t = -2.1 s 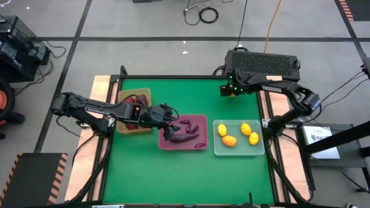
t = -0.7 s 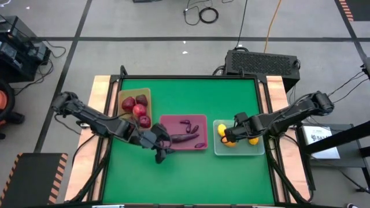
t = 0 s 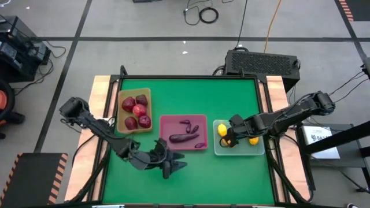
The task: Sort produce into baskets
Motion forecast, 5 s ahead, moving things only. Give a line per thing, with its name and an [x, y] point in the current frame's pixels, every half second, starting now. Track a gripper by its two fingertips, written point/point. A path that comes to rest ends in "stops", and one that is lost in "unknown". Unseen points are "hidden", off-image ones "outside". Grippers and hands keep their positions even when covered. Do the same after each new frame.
robot's left gripper: [185, 156]/[187, 164] [188, 163]/[187, 170] [165, 146]/[165, 147] [140, 117]/[140, 117] [136, 113]/[136, 113] [142, 116]/[142, 116] [143, 116]/[143, 116] [143, 116]/[143, 116] [143, 116]/[143, 116] [145, 117]/[145, 117] [147, 124]/[147, 124]
robot's right gripper: [230, 136]/[239, 129] [216, 140]/[222, 132] [214, 126]/[218, 119] [213, 116]/[213, 116] [217, 125]/[217, 125] [228, 127]/[228, 127] [228, 129]/[228, 129] stops

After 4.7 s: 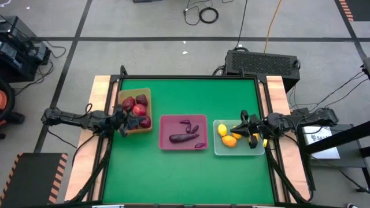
robot's left gripper: [145, 119]/[145, 119] [147, 130]/[147, 130] stops

